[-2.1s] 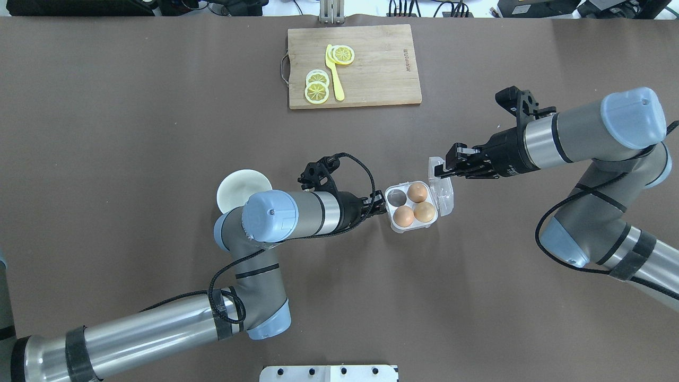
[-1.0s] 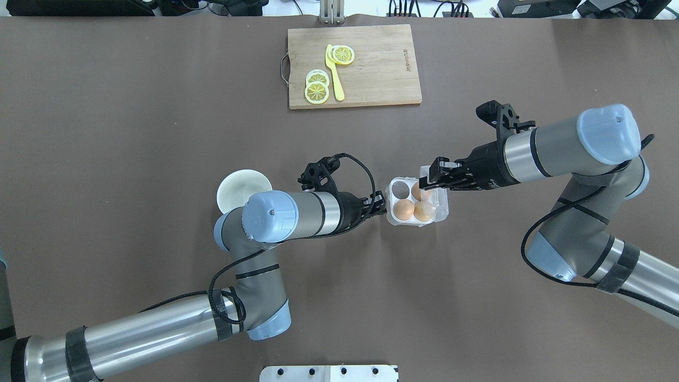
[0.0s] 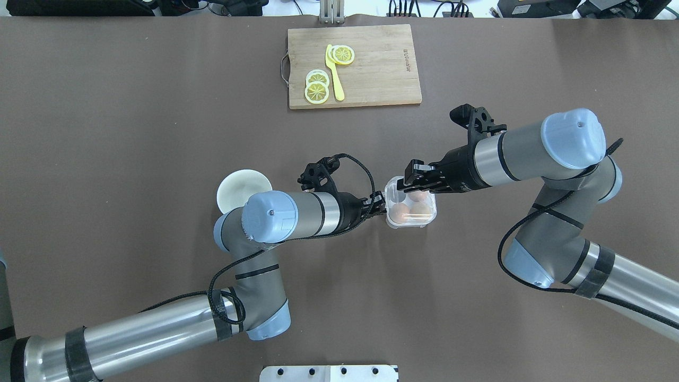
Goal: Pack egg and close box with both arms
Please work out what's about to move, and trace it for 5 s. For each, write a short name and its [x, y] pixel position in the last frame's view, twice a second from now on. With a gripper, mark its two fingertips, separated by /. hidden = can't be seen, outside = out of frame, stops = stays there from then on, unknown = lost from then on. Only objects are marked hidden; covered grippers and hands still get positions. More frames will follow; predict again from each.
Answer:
robot's left gripper: [386, 208]/[386, 207] [386, 207]/[386, 207] [361, 209]/[368, 207] [314, 189]/[346, 178] [256, 168]/[300, 167] [118, 105]/[163, 121] outside/[12, 95] outside outside outside outside
robot's right gripper: [399, 185]/[405, 187] [391, 185]/[400, 188] [383, 174]/[415, 185] [410, 141]/[445, 157] [510, 110]/[548, 122] [654, 114]/outside outside outside outside outside outside

